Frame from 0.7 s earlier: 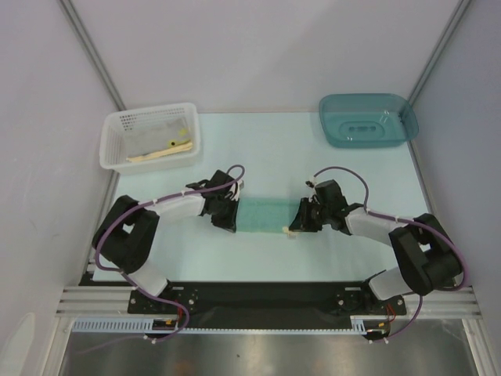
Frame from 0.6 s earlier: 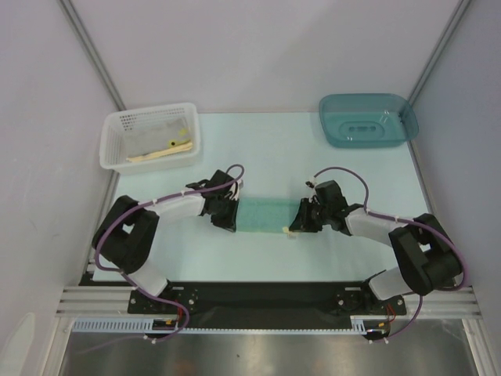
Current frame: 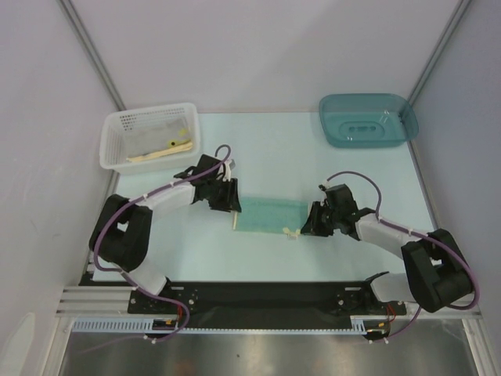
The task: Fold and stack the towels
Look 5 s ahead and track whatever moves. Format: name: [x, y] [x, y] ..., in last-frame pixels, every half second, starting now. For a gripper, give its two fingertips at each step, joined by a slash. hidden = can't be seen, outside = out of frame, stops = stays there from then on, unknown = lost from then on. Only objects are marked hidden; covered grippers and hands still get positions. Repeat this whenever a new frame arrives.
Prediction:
folded teal towel: [272, 215] [272, 215] [273, 215] [278, 209] [269, 187] [252, 159] [226, 137] [206, 130] [185, 127] [172, 128] [161, 135]
robot's left gripper: [230, 210]/[240, 210] [232, 213]/[242, 213] [238, 214]/[244, 214] [251, 205]/[251, 205] [250, 189]/[250, 189] [234, 148]/[234, 148] [204, 129]/[204, 129] [180, 130]/[180, 130] [157, 131]/[157, 131] [142, 131]/[142, 131] [131, 143]/[131, 143]
robot's right gripper: [301, 231]/[304, 232] [305, 226]/[308, 227] [303, 215]/[308, 216] [300, 215]/[311, 216] [295, 214]/[316, 216] [294, 209]/[315, 211] stops

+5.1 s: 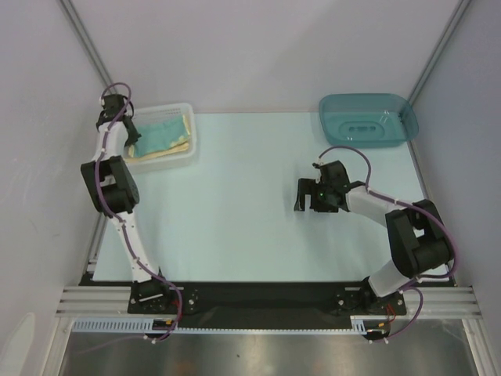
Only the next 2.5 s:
robot's left gripper: [131, 144]/[131, 144] [119, 145]/[132, 139] [127, 130]/[143, 123] [196, 144]/[212, 142] [234, 170]/[256, 182] [221, 174]/[243, 189]
robot's right gripper: [295, 208]/[318, 209] [294, 207]/[317, 207] [293, 202]/[316, 203] [295, 198]/[318, 199] [307, 178]/[331, 179] [314, 184]/[338, 185]

